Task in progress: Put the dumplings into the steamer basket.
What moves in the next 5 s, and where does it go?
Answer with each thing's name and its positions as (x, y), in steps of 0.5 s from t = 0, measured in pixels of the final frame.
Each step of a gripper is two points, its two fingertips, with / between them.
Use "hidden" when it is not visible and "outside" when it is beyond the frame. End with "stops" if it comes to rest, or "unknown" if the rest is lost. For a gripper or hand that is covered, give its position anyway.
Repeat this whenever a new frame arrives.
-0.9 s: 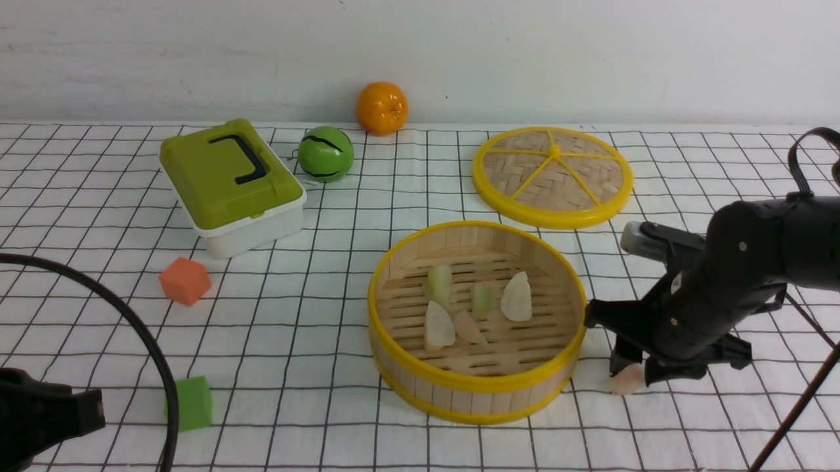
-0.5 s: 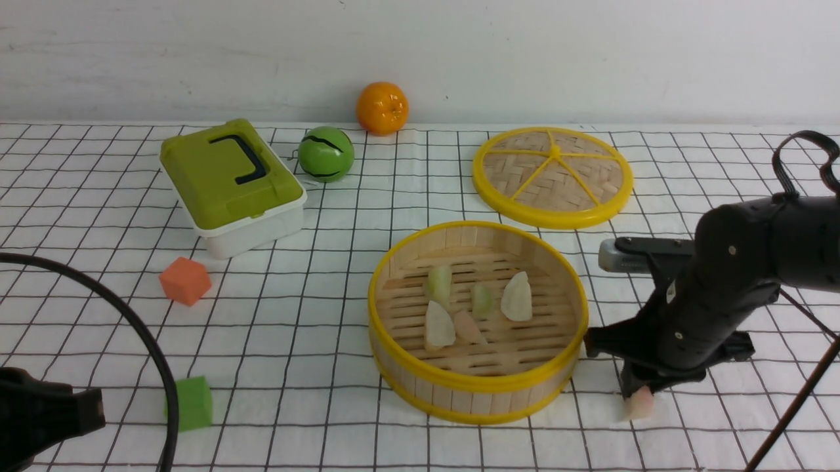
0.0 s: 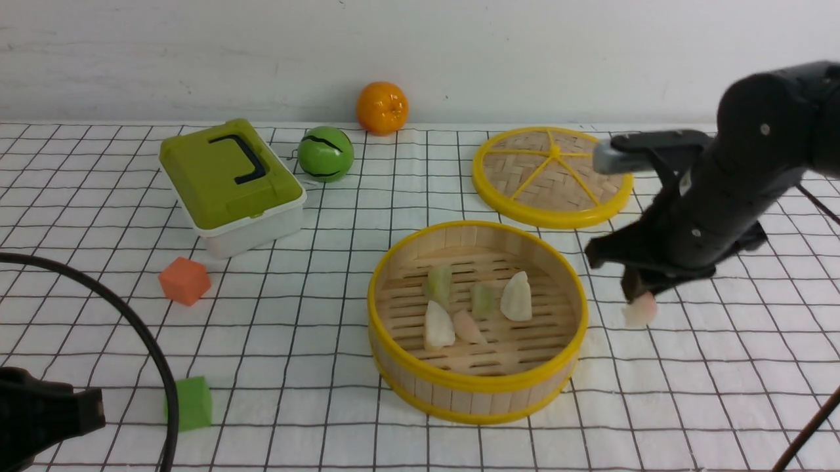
pink dumpling: (640, 309) (517, 317) (514, 325) (510, 333) stops
robot's left gripper: (56, 394)/(64, 393) (55, 394)/(65, 392) (55, 394)/(65, 392) (55, 394)/(65, 392) (59, 361)/(60, 361) outside outside stops
robot's right gripper: (630, 296)/(645, 294) (500, 299)/(513, 294) (492, 317)/(507, 311) (485, 290)/(525, 278) (755, 7)/(756, 7) outside (802, 375)/(804, 374) (802, 403)/(804, 402) outside outside outside

